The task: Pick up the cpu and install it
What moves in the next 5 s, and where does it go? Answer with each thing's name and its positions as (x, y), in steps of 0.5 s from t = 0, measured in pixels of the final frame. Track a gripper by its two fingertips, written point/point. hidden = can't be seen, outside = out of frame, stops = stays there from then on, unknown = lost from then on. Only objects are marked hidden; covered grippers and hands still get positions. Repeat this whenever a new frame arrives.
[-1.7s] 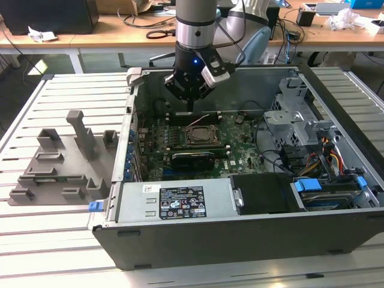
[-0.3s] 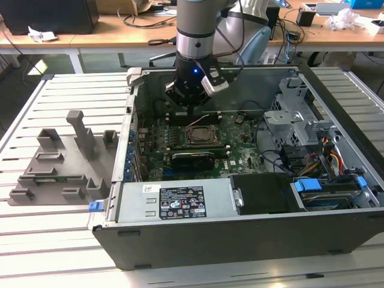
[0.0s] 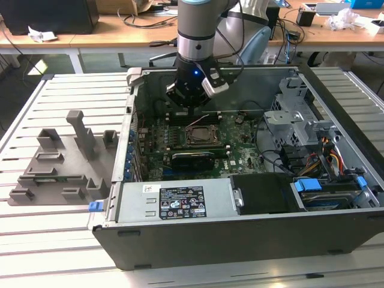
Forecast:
gripper: (193, 117)/(193, 117) (195, 118)/(195, 118) (198, 119)/(198, 119) (200, 120)/(200, 120) (208, 124)/(207, 124) (208, 125)/(208, 125) (208, 126)/(208, 126) (209, 125)/(209, 125) (209, 123)/(209, 123) (209, 123)/(209, 123) (210, 127)/(210, 127)

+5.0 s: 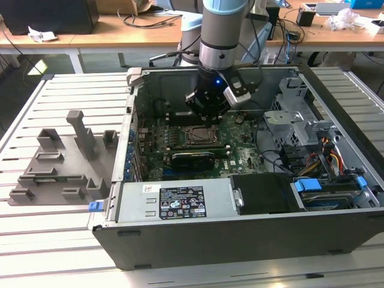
gripper: (210, 127)/(210, 127) (211, 131)/(211, 131) (212, 128)/(211, 128) (213, 120)/(212, 120) (213, 117)/(213, 117) (213, 117)/(213, 117) (213, 117)/(213, 117) (213, 121)/(213, 121) (213, 126)/(213, 126) (214, 129)/(213, 129) (213, 124)/(213, 124)

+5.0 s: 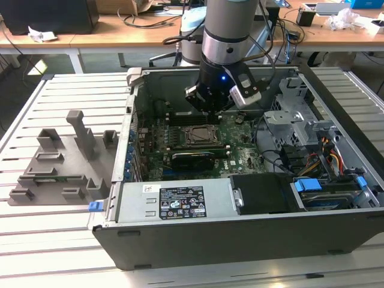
gripper: (213, 124)/(213, 124) (212, 116)/(211, 116) (212, 117)/(212, 117) (212, 122)/(211, 122) (212, 130)/(212, 130) (210, 134)/(210, 134) (200, 139)/(200, 139) (195, 142)/(195, 142) (194, 144)/(194, 144) (190, 146)/(190, 146) (187, 146)/(187, 146)

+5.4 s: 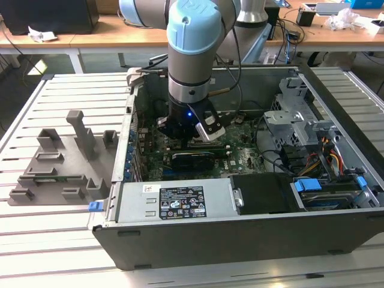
gripper: (187, 145)/(186, 145) (186, 145)/(186, 145) (186, 144)/(186, 144) (188, 139)/(187, 139) (197, 138)/(196, 138) (209, 137)/(208, 137) (213, 133)/(212, 133) (210, 132)/(210, 132) (210, 130)/(210, 130) (210, 131)/(210, 131) (211, 135)/(211, 135)

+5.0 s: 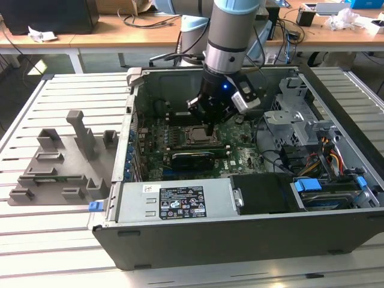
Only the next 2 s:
gripper: (211, 135)/(211, 135) (212, 130)/(211, 130) (212, 124)/(212, 124) (212, 119)/(212, 119) (213, 110)/(213, 110)

